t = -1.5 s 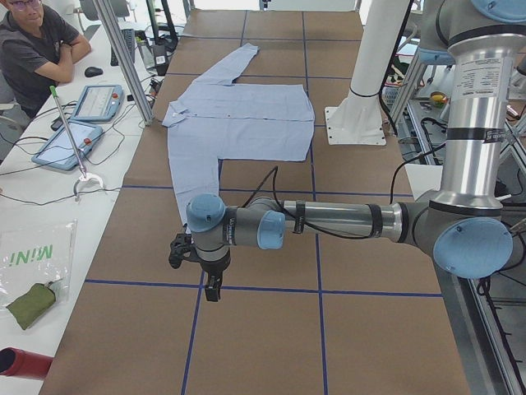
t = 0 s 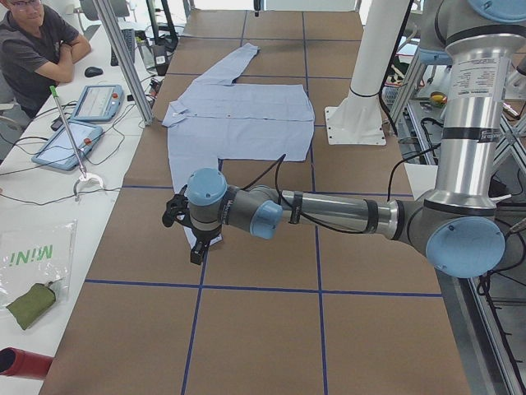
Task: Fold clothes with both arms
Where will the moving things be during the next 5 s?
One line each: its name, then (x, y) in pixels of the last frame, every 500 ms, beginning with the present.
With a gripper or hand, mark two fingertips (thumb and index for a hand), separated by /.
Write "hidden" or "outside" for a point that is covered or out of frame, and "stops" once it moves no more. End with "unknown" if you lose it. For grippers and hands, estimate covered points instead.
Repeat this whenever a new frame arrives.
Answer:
robot's left gripper: (200, 259)/(213, 233) (197, 250)/(211, 224) (196, 249)/(210, 224) stops
robot's right gripper: (258, 18)/(260, 12) (261, 29)/(262, 23) (262, 43)/(263, 37) (257, 48)/(258, 42) (256, 50)/(257, 44) stops

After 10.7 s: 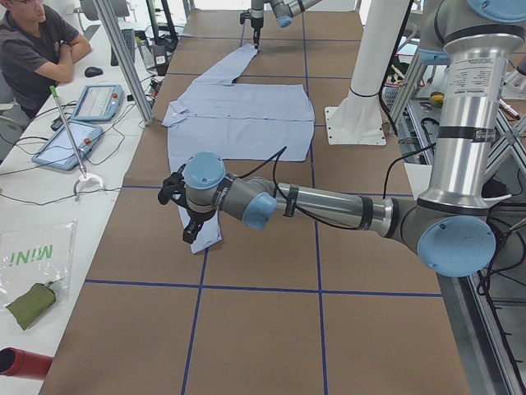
hand on the left: outside outside outside outside outside outside (62, 63)/(66, 69) (59, 72)/(62, 78) (54, 85)/(56, 90) (46, 97)/(48, 102) (31, 102)/(31, 108)
robot's right gripper: (257, 50)/(258, 47) (258, 50)/(259, 47) (258, 48)/(258, 48) (255, 45)/(255, 45) (244, 40)/(244, 40) (234, 41)/(234, 41) (225, 56)/(225, 56) (217, 75)/(216, 75) (219, 89)/(219, 89) (219, 99)/(219, 99) (219, 104)/(219, 104)

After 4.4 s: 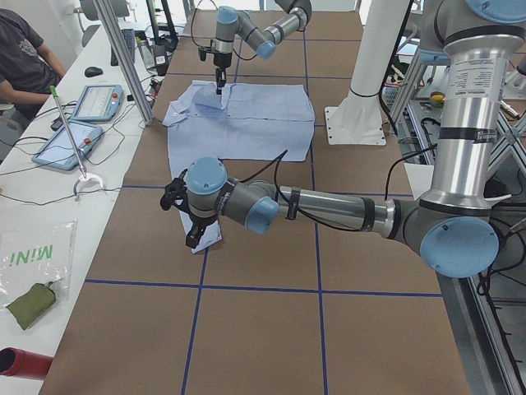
hand on the left: (49, 96)/(52, 100) (34, 101)/(34, 106) (20, 105)/(19, 112) (26, 100)/(25, 107) (29, 97)/(28, 104) (31, 96)/(29, 104) (35, 97)/(33, 104) (41, 97)/(39, 105) (46, 98)/(43, 107) stops
robot's left gripper: (196, 242)/(209, 217) (196, 244)/(209, 219) (196, 245)/(209, 220) (196, 247)/(210, 222) (201, 243)/(212, 218) (203, 240)/(209, 216) (207, 243)/(207, 221) (206, 244)/(206, 224) (205, 246)/(205, 231) (205, 248)/(205, 235) (205, 248)/(204, 239)
robot's right gripper: (219, 97)/(219, 97) (218, 103)/(218, 103) (221, 114)/(221, 114) (223, 124)/(220, 119) (228, 117)/(225, 107) (231, 83)/(231, 72) (237, 50)/(235, 40) (239, 37)/(237, 28) stops

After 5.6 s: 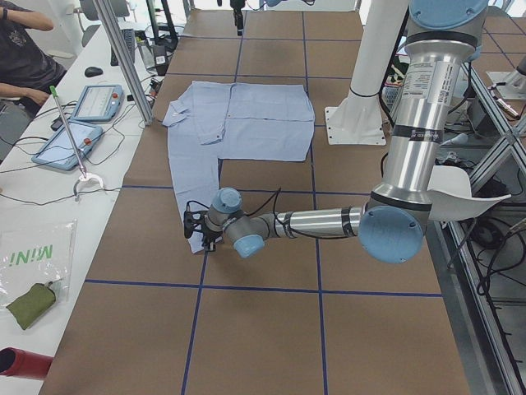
light blue long-sleeved shirt: (232, 139) (232, 137) (233, 135) (235, 131) (237, 127) (239, 123) stops
hand on the left: (47, 95)/(44, 104) (47, 95)/(44, 104) (47, 95)/(44, 104) (45, 98)/(42, 106) (43, 101)/(39, 109) stops
hand on the right: outside outside (2, 10)/(0, 18) (20, 23)/(20, 29) (42, 39)/(45, 43) (64, 56)/(69, 57) (69, 59)/(75, 60) stops
robot's left gripper: (205, 245)/(205, 242) (204, 238)/(204, 237) (198, 202)/(198, 201) (190, 139)/(190, 139) (200, 91)/(200, 91) (206, 79)/(206, 79) (210, 74)/(210, 74) (210, 71)/(210, 71) stops
robot's right gripper: (240, 37)/(238, 27) (240, 36)/(238, 27) (245, 35)/(242, 26) (249, 28)/(246, 19) (251, 25)/(248, 16) stops

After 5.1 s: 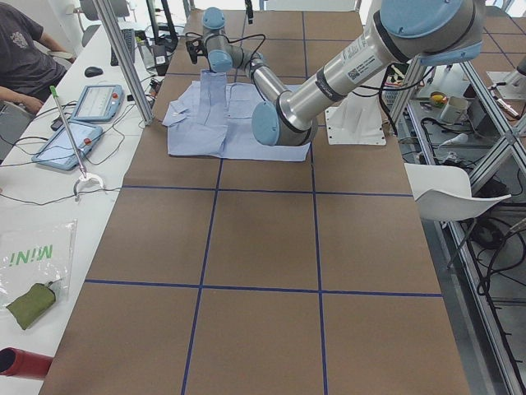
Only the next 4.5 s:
robot's left gripper: (213, 71)/(213, 71) (219, 77)/(219, 77) (226, 82)/(226, 81) (229, 81)/(229, 81) (230, 81)/(230, 80) (236, 88)/(233, 72) (245, 99)/(244, 81) (257, 111)/(258, 92) (261, 111)/(263, 92) (263, 112)/(264, 93)
robot's right gripper: (251, 25)/(249, 16) (251, 25)/(249, 16) (251, 25)/(249, 16) (251, 25)/(249, 16) (251, 25)/(249, 16) (252, 26)/(250, 18) (257, 33)/(257, 26) (279, 59)/(279, 52) (294, 78)/(295, 71) (301, 86)/(301, 78)

